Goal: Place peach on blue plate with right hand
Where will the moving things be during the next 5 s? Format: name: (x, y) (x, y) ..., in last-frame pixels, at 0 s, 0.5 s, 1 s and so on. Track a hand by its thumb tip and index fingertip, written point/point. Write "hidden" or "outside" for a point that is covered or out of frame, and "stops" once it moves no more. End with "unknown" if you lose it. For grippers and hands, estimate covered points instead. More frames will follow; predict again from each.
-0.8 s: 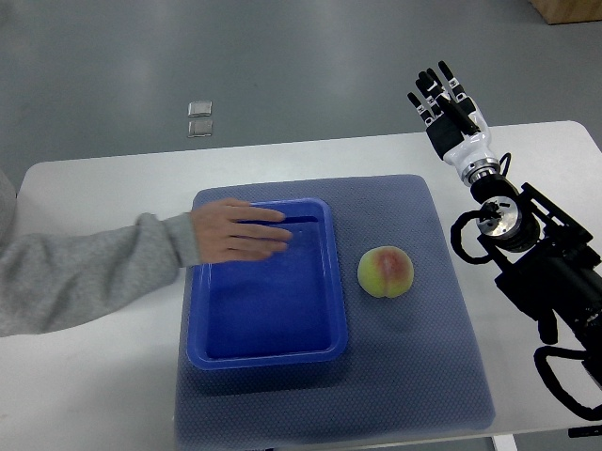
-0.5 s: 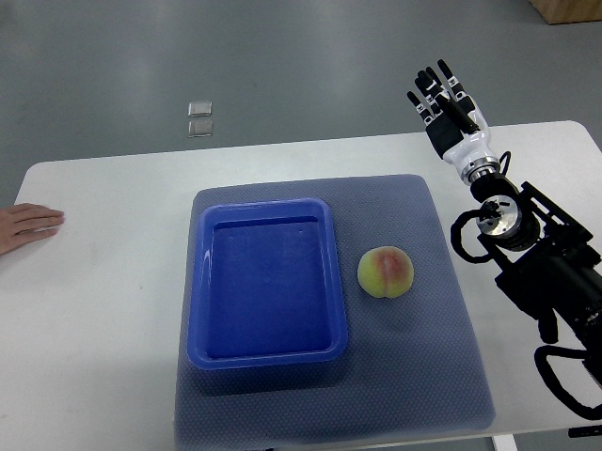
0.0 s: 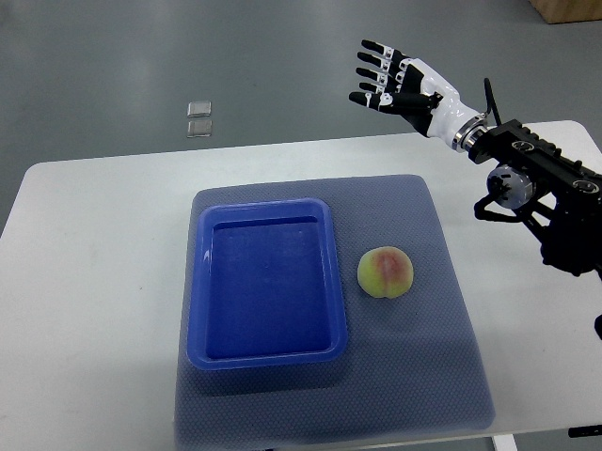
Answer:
yellow-red peach: (386, 272) (386, 272) (386, 272) (386, 272) (386, 272) (385, 273) (389, 227) (364, 209) (317, 234) (271, 259) (267, 268)
right robot hand: (351, 96)/(363, 43) (415, 172)/(384, 123) (444, 237)/(385, 190) (417, 270)/(361, 223) (398, 289)/(351, 238) (389, 298)/(350, 257) (387, 251)/(355, 220) (360, 233)/(331, 206) (312, 257)/(285, 231) (265, 281)/(239, 257) (269, 292)/(229, 253)

